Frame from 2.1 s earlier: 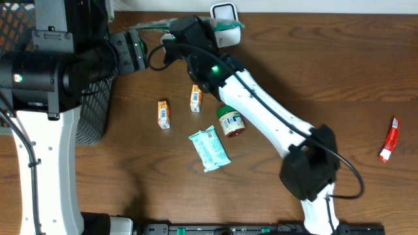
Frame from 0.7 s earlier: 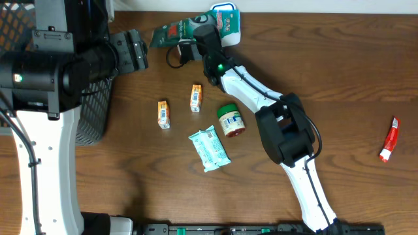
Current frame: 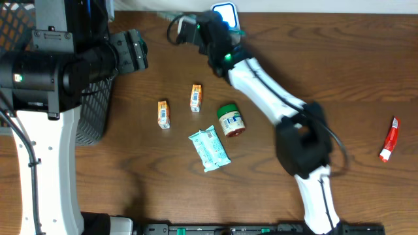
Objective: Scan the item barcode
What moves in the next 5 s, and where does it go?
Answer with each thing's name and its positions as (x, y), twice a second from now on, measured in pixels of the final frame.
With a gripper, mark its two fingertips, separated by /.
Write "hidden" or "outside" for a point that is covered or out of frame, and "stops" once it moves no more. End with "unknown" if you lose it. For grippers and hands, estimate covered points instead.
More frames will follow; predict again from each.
green 3M pouch: (201, 25) (269, 47) (302, 68) (330, 88) (345, 99) (345, 99) (346, 100) (351, 100) (359, 99) stops
robot's right gripper: (211, 24)/(211, 24) (278, 51)/(278, 51) (333, 88)/(333, 88) (351, 108)/(357, 108) (341, 107)/(371, 111) (310, 87)/(333, 90) (305, 98)/(305, 98) (331, 105)/(331, 105) (334, 103)/(334, 103) (331, 102)/(341, 105) (280, 93)/(296, 98)

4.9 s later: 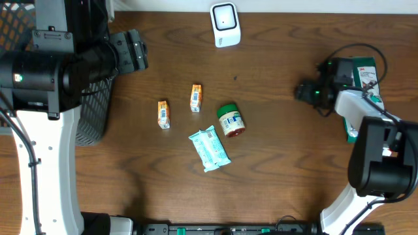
robot's right gripper: (294, 90)/(311, 96) (252, 71)/(280, 73) (211, 98)/(240, 85) (207, 112)/(233, 97) (211, 117)/(237, 104) (217, 117)/(242, 106) (218, 117)/(240, 108) (221, 117)/(243, 107) (222, 117)/(244, 108) (224, 116)/(247, 111) (220, 120)/(243, 115)

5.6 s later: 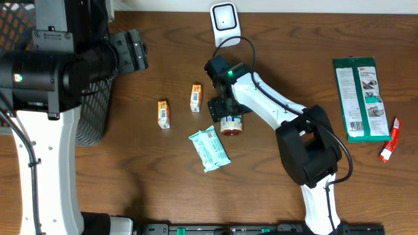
small jar with green lid: (231, 120) (232, 121) (233, 120) (231, 113) (225, 103) (227, 109) (227, 110) (227, 110) (233, 112) (238, 116) (236, 123)
robot's right gripper: (218, 118)/(239, 111) (219, 113)/(239, 109) (222, 114)/(240, 109) (223, 107)/(240, 101) (213, 92)/(230, 86) (213, 100)/(233, 92) (213, 97)/(239, 87) (212, 107)/(237, 99) (221, 106)/(238, 101) (227, 112)/(244, 104) (221, 122)/(244, 110)

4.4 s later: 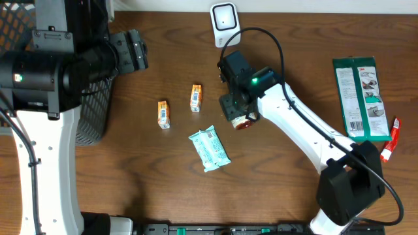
small jar with green lid: (239, 114) (236, 123) (236, 123) (236, 123) (236, 123) (237, 123) (238, 126) (238, 132) (239, 132) (236, 130) (235, 120)
robot's right gripper: (228, 110)/(245, 104) (222, 121)/(242, 111) (220, 109)/(249, 97) (232, 102)/(263, 95) (220, 117)/(245, 112) (225, 113)/(244, 109) (226, 112)/(242, 108) (218, 110)/(244, 104) (222, 122)/(251, 119) (225, 123)/(242, 121) (224, 98)/(243, 95)

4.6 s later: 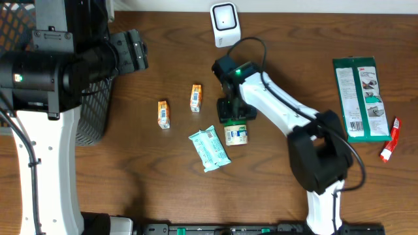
small jar with green lid: (235, 130) (235, 117) (235, 115) (235, 120) (235, 119) (235, 119) (235, 119) (233, 118) (230, 118) (226, 118) (222, 119)
robot's right gripper: (224, 120)/(241, 118) (226, 94)/(245, 92) (226, 109)/(244, 106) (223, 115)/(243, 110) (232, 103)/(256, 100) (252, 91)/(283, 98) (254, 113)/(265, 118) (249, 123)/(249, 123) (250, 120)/(250, 120) (239, 109)/(241, 110) (232, 95)/(253, 100)

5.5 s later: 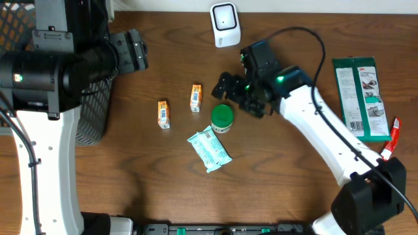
small jar with green lid: (222, 119) (222, 119) (222, 119) (221, 118) (228, 113) (233, 114) stops
robot's right gripper: (213, 93)/(240, 108) (214, 99)/(233, 125) (210, 103)/(226, 128) (213, 107)/(227, 124) (220, 106)/(239, 113) (224, 115)/(250, 112) (220, 97)/(253, 91) (225, 92)/(257, 89) (221, 100)/(252, 95) (220, 114)/(246, 105) (225, 119)/(248, 111)

